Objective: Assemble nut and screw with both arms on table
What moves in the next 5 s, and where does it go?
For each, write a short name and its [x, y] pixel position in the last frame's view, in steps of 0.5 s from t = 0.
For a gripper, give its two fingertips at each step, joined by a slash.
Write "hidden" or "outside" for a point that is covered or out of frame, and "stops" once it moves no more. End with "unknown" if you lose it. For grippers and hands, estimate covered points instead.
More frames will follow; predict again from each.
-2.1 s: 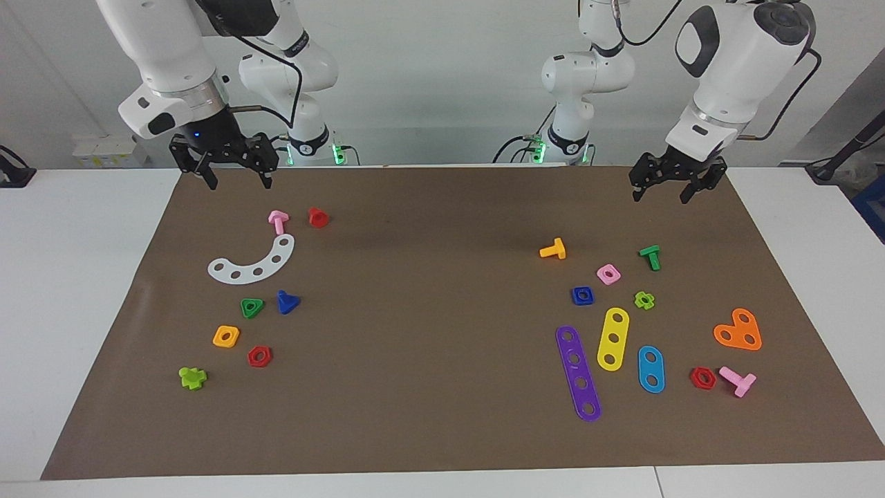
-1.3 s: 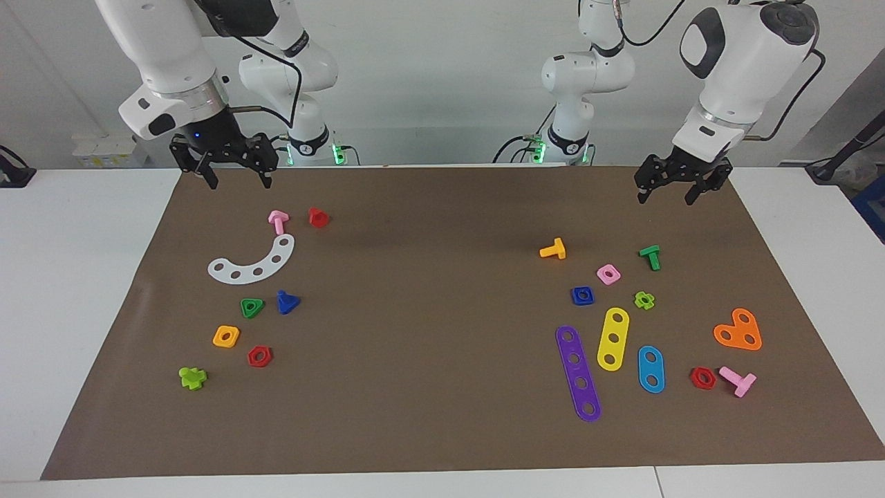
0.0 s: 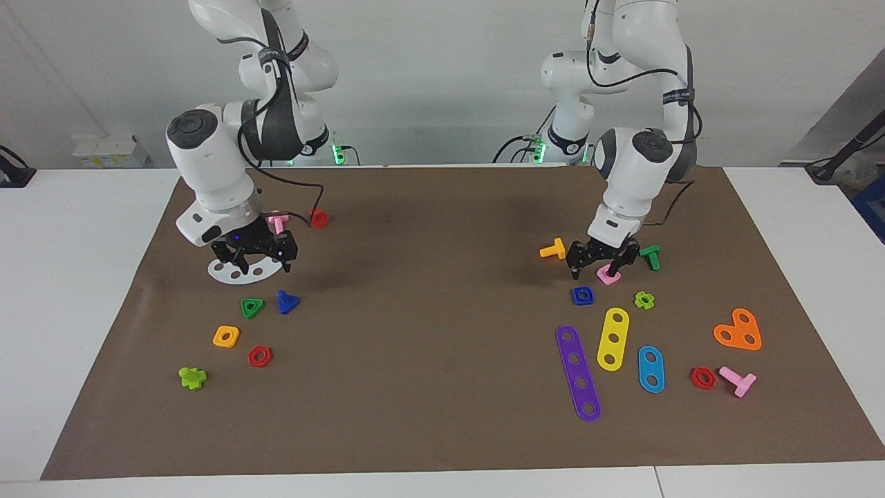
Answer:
blue triangular-head screw: [288, 302] [288, 302] [288, 302] [288, 302] [289, 303] [321, 299] [381, 288] [427, 282] [442, 286] stops
blue square nut: [582, 295] [582, 295] [582, 295] [582, 295] [582, 296] [583, 297] [583, 296] [578, 293] [556, 288] [517, 278] [473, 265]
left gripper: [245, 274]/[288, 271] [259, 298]/[297, 295] [263, 303]/[297, 300] [271, 302]/[296, 299] [279, 302]/[294, 299] [312, 296]/[324, 294] [375, 285]/[385, 282] [422, 280]/[431, 277] [429, 282]/[448, 283] [387, 272]/[422, 274] [322, 248]/[365, 250]
right gripper: [575, 278]/[610, 277] [568, 293]/[601, 292] [570, 296]/[597, 295] [571, 297]/[594, 296] [573, 297]/[592, 296] [573, 297]/[592, 296] [573, 296]/[593, 295] [568, 294]/[588, 293] [546, 289]/[567, 288] [507, 279]/[528, 277] [463, 265]/[484, 264]

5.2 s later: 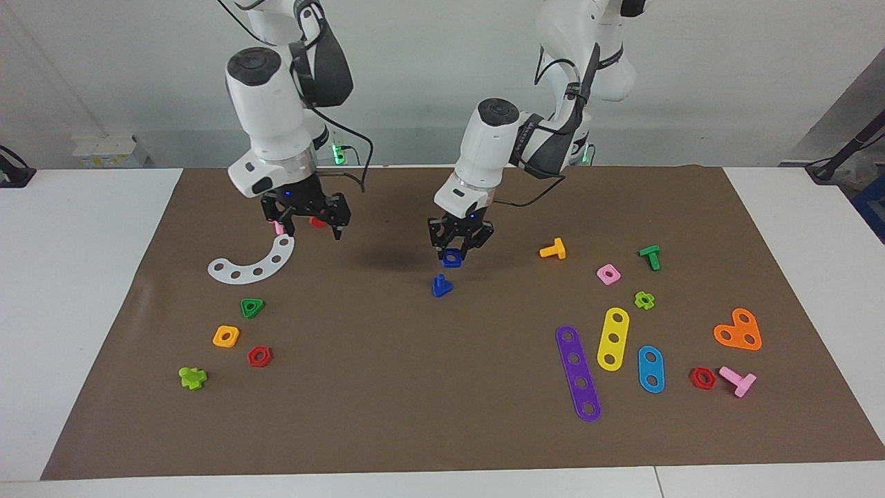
blue square nut: [452, 259] [442, 276] stops
left gripper: [290, 237]/[337, 238] [229, 224]/[280, 225] [212, 220]/[266, 220] [218, 216]/[271, 215] stops
right gripper: [441, 259]/[463, 257] [431, 277]/[453, 276] [433, 279]/[455, 278] [433, 277]/[455, 275] [432, 275]/[454, 274] [430, 273]/[459, 271] [447, 263]/[485, 260] [493, 237]/[535, 234] [560, 211]/[603, 208] [615, 191]/[659, 188] [644, 192]/[689, 188]

